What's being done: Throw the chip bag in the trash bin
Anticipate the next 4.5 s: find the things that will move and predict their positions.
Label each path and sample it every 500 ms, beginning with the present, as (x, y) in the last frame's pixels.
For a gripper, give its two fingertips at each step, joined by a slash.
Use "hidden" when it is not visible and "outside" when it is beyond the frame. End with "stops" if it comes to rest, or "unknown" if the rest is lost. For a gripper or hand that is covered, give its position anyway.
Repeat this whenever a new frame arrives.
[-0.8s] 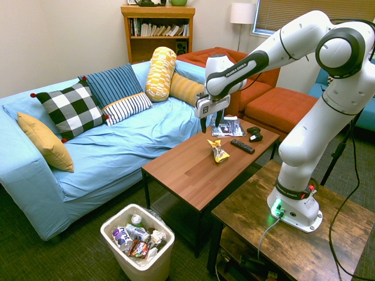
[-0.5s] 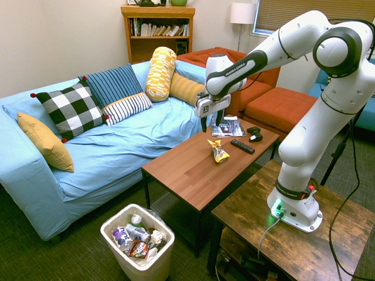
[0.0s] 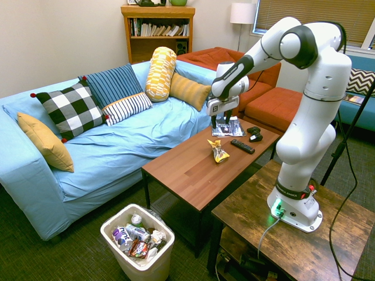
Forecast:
yellow chip bag: (219, 151) (219, 151) (219, 151) (220, 151) (219, 150) (209, 148) (194, 145) (177, 157) (159, 184) (148, 208)
robot gripper: (214, 129)/(227, 124) (214, 139)/(226, 134) (213, 148)/(225, 144) (214, 152)/(224, 148) (217, 151)/(222, 149) (210, 149)/(213, 147) (196, 146)/(199, 144) (179, 158)/(182, 156) (160, 185)/(163, 182) (146, 210)/(149, 207)

